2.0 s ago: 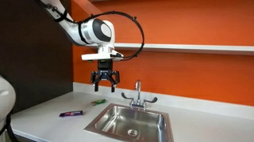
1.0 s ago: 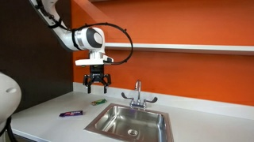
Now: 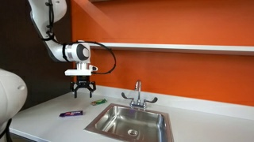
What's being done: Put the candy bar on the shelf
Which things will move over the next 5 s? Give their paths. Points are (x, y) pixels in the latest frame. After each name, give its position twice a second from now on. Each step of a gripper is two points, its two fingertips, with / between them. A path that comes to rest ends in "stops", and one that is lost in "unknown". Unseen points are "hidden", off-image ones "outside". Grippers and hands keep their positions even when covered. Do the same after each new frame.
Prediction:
gripper: (91, 97)/(77, 98) (89, 102)/(75, 102) (86, 106)/(72, 106) (83, 109)/(69, 109) (81, 109)/(67, 109) (81, 109)/(67, 109) (81, 110)/(67, 110) (80, 113)/(66, 111) (78, 112)/(66, 109) (73, 112)/(64, 108) (72, 113)/(65, 108)

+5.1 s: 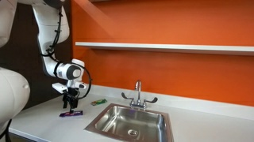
purple candy bar: (71, 114) (71, 114) (71, 114) (71, 114) (71, 114) (71, 114) (71, 112) (71, 109) (70, 107) (66, 105) (65, 101)
gripper: (72, 113)/(65, 108) (71, 115)/(66, 110) (71, 117)/(68, 111) (72, 117)/(69, 111) (73, 117)/(70, 112) (72, 116)/(71, 113) (72, 116)/(71, 114) (73, 114)/(72, 112) (70, 109)/(68, 107) (67, 107)/(63, 106) (67, 104)/(63, 103)

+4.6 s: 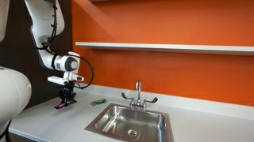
purple candy bar: (65, 105) (65, 101) (64, 97) (63, 90) (63, 82) (66, 74) (68, 65) (70, 57) (72, 49) (72, 43) (79, 40)
gripper: (67, 106)/(63, 105) (67, 103)/(63, 102) (66, 98)/(62, 97) (65, 91)/(61, 90) (66, 83)/(62, 82) (68, 75)/(64, 75) (72, 66)/(68, 66) (75, 57)/(71, 57) (74, 50)/(71, 50) (75, 44)/(71, 45) (82, 41)/(79, 42)

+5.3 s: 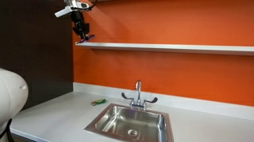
purple candy bar: (85, 39) (90, 39) (92, 39) (95, 38) (98, 38) (100, 40) stops
gripper: (88, 40)/(84, 41) (92, 40)/(88, 41) (94, 40)/(91, 41) (97, 39)/(94, 40) (100, 39)/(97, 40) (103, 40)/(99, 41) (106, 42)/(102, 43) (107, 40)/(99, 43) (104, 40)/(95, 42) (98, 38)/(88, 40) (90, 39)/(81, 42)

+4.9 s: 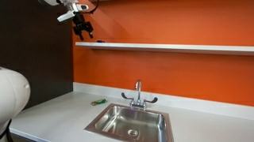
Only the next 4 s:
gripper: (92, 38)/(83, 40) (85, 49)/(76, 52) (80, 80)/(69, 81) (82, 105)/(69, 106) (80, 114)/(67, 113) (82, 120)/(70, 118) (84, 121)/(72, 118) (85, 115)/(73, 112) (86, 113)/(75, 110)

